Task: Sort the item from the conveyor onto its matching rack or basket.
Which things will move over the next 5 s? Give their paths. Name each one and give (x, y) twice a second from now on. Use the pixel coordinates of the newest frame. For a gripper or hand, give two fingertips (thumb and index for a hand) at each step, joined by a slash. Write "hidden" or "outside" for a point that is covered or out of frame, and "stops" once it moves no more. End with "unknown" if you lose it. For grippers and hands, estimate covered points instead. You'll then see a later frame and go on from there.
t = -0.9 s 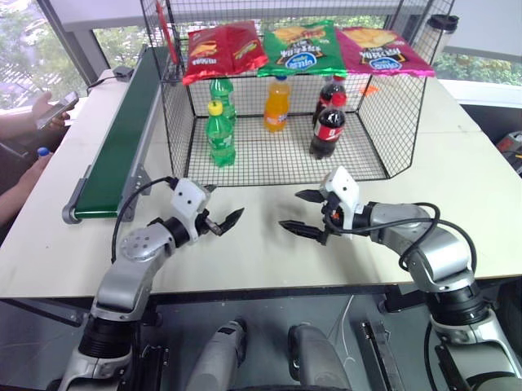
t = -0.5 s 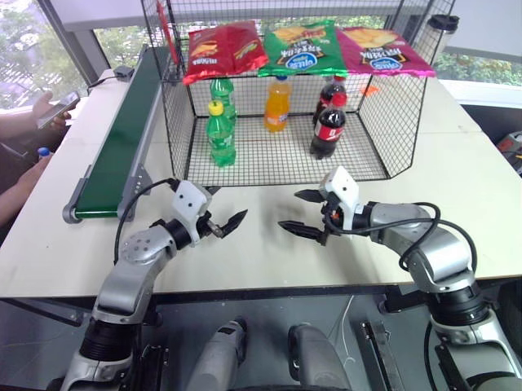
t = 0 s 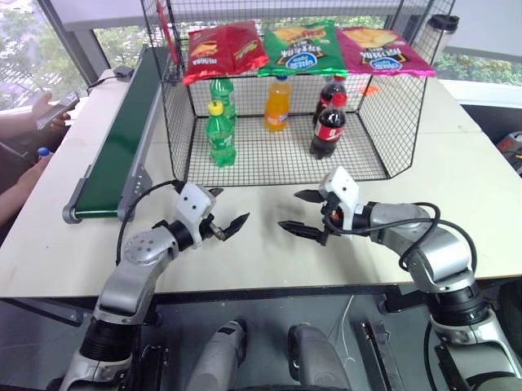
orange soda bottle with blue cap: (55, 176) (53, 173) (111, 59) (134, 52) (130, 71) (117, 96) (104, 122) (86, 156) (94, 174) (166, 183) (238, 192)
left gripper: (224, 189)/(250, 213) (223, 190)/(248, 213) (205, 178)/(234, 198) (127, 160)/(166, 172) (80, 164)/(123, 171) (68, 174)/(110, 177) (66, 180)/(108, 182) (77, 183)/(117, 181) (104, 189)/(139, 188) (175, 196)/(200, 206) (245, 204)/(260, 223)
right gripper: (294, 194)/(277, 222) (293, 194)/(277, 222) (287, 194)/(273, 224) (271, 185)/(259, 220) (258, 186)/(248, 225) (256, 189)/(247, 229) (257, 190)/(249, 229) (259, 189)/(249, 228) (261, 186)/(251, 225) (263, 180)/(251, 218) (265, 173)/(251, 211)
human hand on the left: (43, 158)/(54, 154) (42, 156)/(53, 152) (106, 32)/(117, 45) (95, 11)/(117, 25) outside outside outside outside outside outside outside

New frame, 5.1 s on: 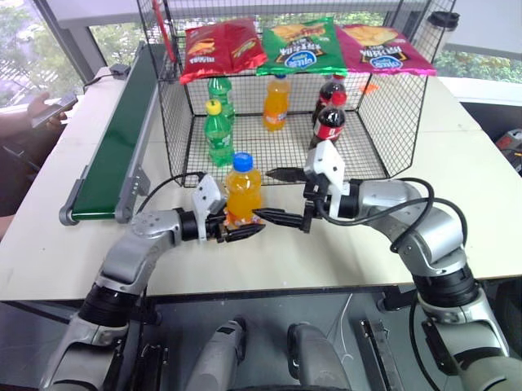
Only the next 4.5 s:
orange soda bottle with blue cap: (243, 195) (254, 200) (253, 198) (255, 195) (260, 194) (270, 154) (280, 136) stops
left gripper: (250, 206)/(266, 226) (260, 211)/(275, 231) (259, 209)/(274, 229) (263, 197)/(282, 221) (237, 193)/(256, 222) (201, 174)/(230, 194) (197, 175)/(228, 192) (201, 175)/(232, 193) stops
right gripper: (265, 173)/(252, 211) (264, 169)/(248, 205) (252, 168)/(239, 195) (254, 168)/(241, 194) (259, 163)/(245, 188) (275, 124)/(256, 143) (287, 111)/(268, 122) (293, 111)/(269, 124) (301, 108)/(273, 123) (314, 116)/(282, 135)

